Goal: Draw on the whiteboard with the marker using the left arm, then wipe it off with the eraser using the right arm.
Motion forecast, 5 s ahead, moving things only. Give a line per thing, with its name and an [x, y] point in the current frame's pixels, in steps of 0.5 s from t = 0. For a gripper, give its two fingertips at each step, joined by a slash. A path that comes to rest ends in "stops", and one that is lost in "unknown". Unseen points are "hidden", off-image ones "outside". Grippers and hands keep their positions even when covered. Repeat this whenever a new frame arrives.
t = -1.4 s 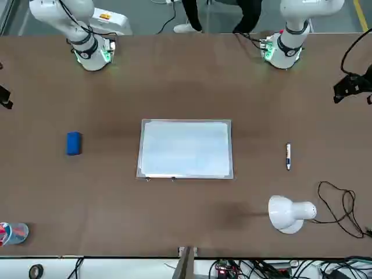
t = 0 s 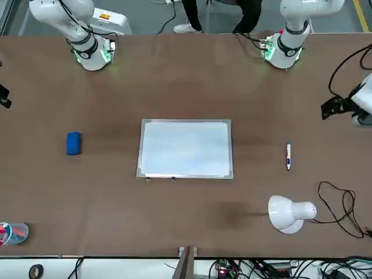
white marker with blue end: [288, 156] [288, 156] [288, 156] [288, 156] [288, 156] [288, 156] [288, 156] [288, 156] [284, 155] [280, 154] [275, 152]
left gripper: [10, 107]/[8, 92] [10, 107]/[9, 93] [10, 107]/[9, 93] [12, 108]/[12, 93] [17, 107]/[16, 93] [21, 107]/[20, 93] [22, 108]/[21, 94] [23, 108]/[22, 94] [22, 109]/[20, 95] [21, 110]/[19, 96] [19, 110]/[18, 96]
right gripper: [324, 119]/[323, 107] [314, 127]/[315, 117] [304, 136]/[307, 126] [301, 142]/[304, 134] [293, 145]/[299, 139] [286, 148]/[295, 144] [284, 151]/[293, 148] [285, 152]/[292, 151] [281, 151]/[287, 150] [276, 149]/[282, 148] [271, 147]/[277, 146]

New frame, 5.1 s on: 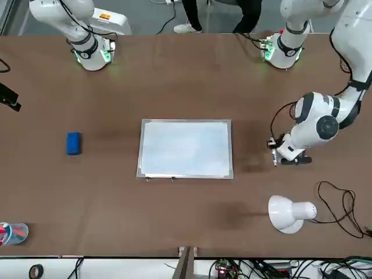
white marker with blue end: [274, 152] [248, 142] [222, 133] [201, 132] [180, 131] [173, 134] [172, 137] [173, 137] [174, 140] [179, 142] [184, 143]
right gripper: [270, 146]/[276, 146] [245, 140]/[250, 139] [220, 133]/[223, 131] [199, 133]/[202, 130] [179, 132]/[181, 129] [171, 135]/[174, 132] [170, 137]/[173, 134] [170, 138]/[173, 134] [172, 141]/[175, 137] [177, 142]/[179, 139] [181, 143]/[184, 140]

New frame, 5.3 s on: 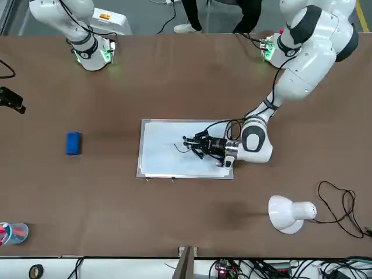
white marker with blue end: [187, 143] [190, 147] [194, 151] [195, 154] [201, 148] [230, 148] [260, 147] [272, 150] [280, 154] [288, 157] [287, 158]
left gripper: [24, 113]/[22, 99] [24, 113]/[22, 99] [24, 113]/[23, 99] [26, 113]/[24, 100] [26, 112]/[24, 99] [27, 129]/[25, 116] [28, 145]/[27, 134] [37, 149]/[36, 138] [48, 150]/[48, 140] [60, 151]/[59, 141] [69, 148]/[68, 139]
right gripper: [184, 144]/[187, 140] [188, 147]/[191, 144] [192, 151]/[195, 148] [192, 155]/[195, 152] [199, 150]/[203, 147] [228, 147]/[232, 145] [256, 144]/[262, 143] [268, 146]/[274, 145] [277, 149]/[283, 148] [285, 152]/[291, 151] [284, 154]/[290, 153]

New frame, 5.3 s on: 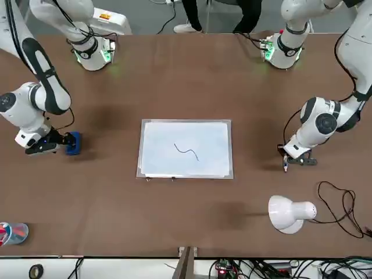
left gripper: [73, 146]/[74, 137] [67, 146]/[67, 136] [70, 146]/[70, 136] [73, 145]/[73, 136] [74, 145]/[74, 136] [76, 145]/[76, 136] [74, 146]/[79, 137] [71, 146]/[78, 138] [67, 145]/[78, 140] [66, 144]/[78, 141] [71, 144]/[83, 142]
right gripper: [282, 154]/[288, 153] [281, 154]/[289, 154] [277, 154]/[293, 155] [275, 154]/[293, 155] [274, 154]/[292, 155] [273, 153]/[291, 155] [279, 157]/[296, 156] [296, 159]/[309, 155] [318, 147]/[325, 139] [332, 133]/[335, 122] [340, 119]/[340, 105]

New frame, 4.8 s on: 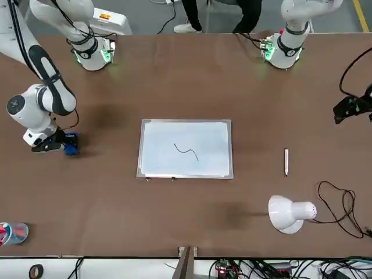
blue eraser: [71, 144] [84, 144] [109, 143] [135, 140] [155, 141] [168, 142] [173, 141] [174, 142] [176, 143] [180, 145] [183, 146]
left gripper: [66, 144]/[78, 141] [78, 144]/[90, 142] [103, 142]/[115, 142] [128, 139]/[140, 139] [149, 139]/[162, 140] [163, 140]/[175, 141] [167, 139]/[180, 141] [168, 140]/[181, 142] [171, 142]/[183, 144] [175, 143]/[187, 146] [178, 144]/[190, 146]
right gripper: [337, 123]/[337, 110] [344, 112]/[345, 98] [341, 104]/[341, 90] [339, 103]/[339, 89] [338, 103]/[338, 89] [337, 104]/[337, 90] [337, 105]/[338, 91] [336, 106]/[337, 92] [337, 107]/[338, 93] stops

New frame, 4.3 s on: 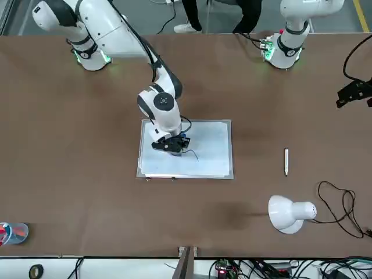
blue eraser: [179, 145] [182, 146] [184, 146] [187, 147] [190, 148] [193, 149] [195, 149] [195, 149] [196, 150] [199, 151] [201, 151]
left gripper: [174, 143]/[186, 145] [177, 144]/[189, 146] [179, 144]/[192, 147] [182, 145]/[194, 147] [185, 146]/[197, 148] [187, 147]/[200, 149] [189, 147]/[202, 149] [189, 147]/[202, 149] [190, 147]/[203, 150] [194, 148]/[207, 151] [196, 148]/[208, 151]

